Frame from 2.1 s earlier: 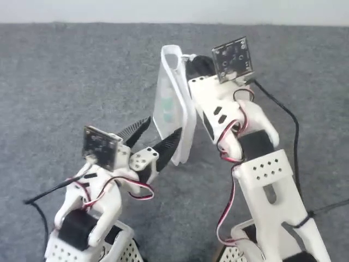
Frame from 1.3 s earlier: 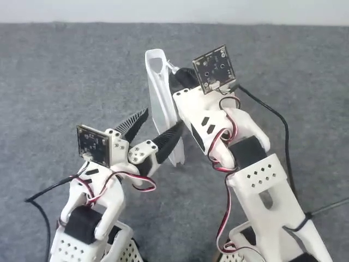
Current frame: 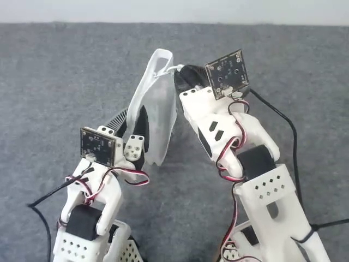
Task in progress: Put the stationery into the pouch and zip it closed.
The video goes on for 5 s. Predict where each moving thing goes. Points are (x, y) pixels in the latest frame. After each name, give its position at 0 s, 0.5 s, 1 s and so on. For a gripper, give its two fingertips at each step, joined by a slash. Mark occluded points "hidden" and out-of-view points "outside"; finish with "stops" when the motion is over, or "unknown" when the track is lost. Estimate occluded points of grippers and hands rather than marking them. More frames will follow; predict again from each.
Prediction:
left gripper: (134, 105)/(143, 105) (136, 106)/(143, 106) (136, 106)/(143, 106) (136, 105)/(146, 107) (137, 105)/(148, 107) (133, 100)/(149, 103) (136, 99)/(150, 101) (141, 100)/(151, 102) stops
right gripper: (176, 71)/(181, 68) (175, 65)/(181, 62) (168, 54)/(173, 49) (176, 60)/(181, 56) (183, 67)/(188, 62) (182, 76)/(188, 72) (178, 84)/(183, 80) (175, 85)/(180, 81) (172, 82)/(177, 79) (168, 80)/(174, 77) (175, 65)/(181, 62)

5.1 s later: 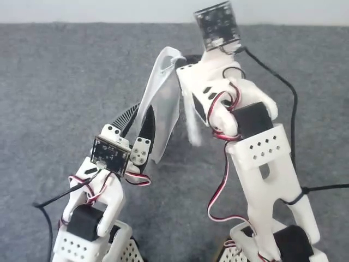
translucent zipper pouch: (160, 104) (159, 103) (159, 102) (159, 102) (161, 102) (162, 101) (140, 91) (141, 100) (160, 151) (168, 176) (168, 176)
left gripper: (141, 102)/(151, 104) (140, 102)/(151, 104) (140, 102)/(150, 104) (140, 102)/(150, 104) (142, 104)/(152, 106) (141, 111)/(153, 113) (122, 105)/(133, 107) (127, 105)/(144, 112) (124, 110)/(158, 121) (108, 111)/(133, 117) (100, 119)/(110, 120)
right gripper: (177, 61)/(183, 58) (175, 52)/(181, 48) (174, 43)/(180, 39) (172, 33)/(179, 29) (183, 39)/(189, 37) (187, 60)/(201, 55) (205, 78)/(229, 75) (212, 100)/(238, 97) (224, 109)/(248, 105) (237, 121)/(251, 119) (241, 138)/(248, 137)

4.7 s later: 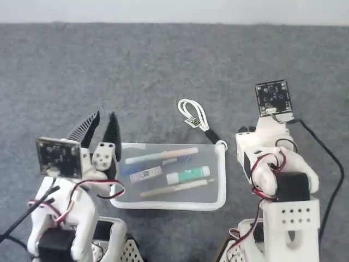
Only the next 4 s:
left gripper: (99, 110)/(113, 111) (101, 125)/(108, 125) (104, 134)/(107, 135) (109, 143)/(112, 143) (112, 153)/(116, 154) stops
right gripper: (242, 128)/(250, 127) (240, 145)/(247, 144) (237, 163)/(243, 162) (235, 177)/(240, 176) (236, 181)/(240, 180) stops

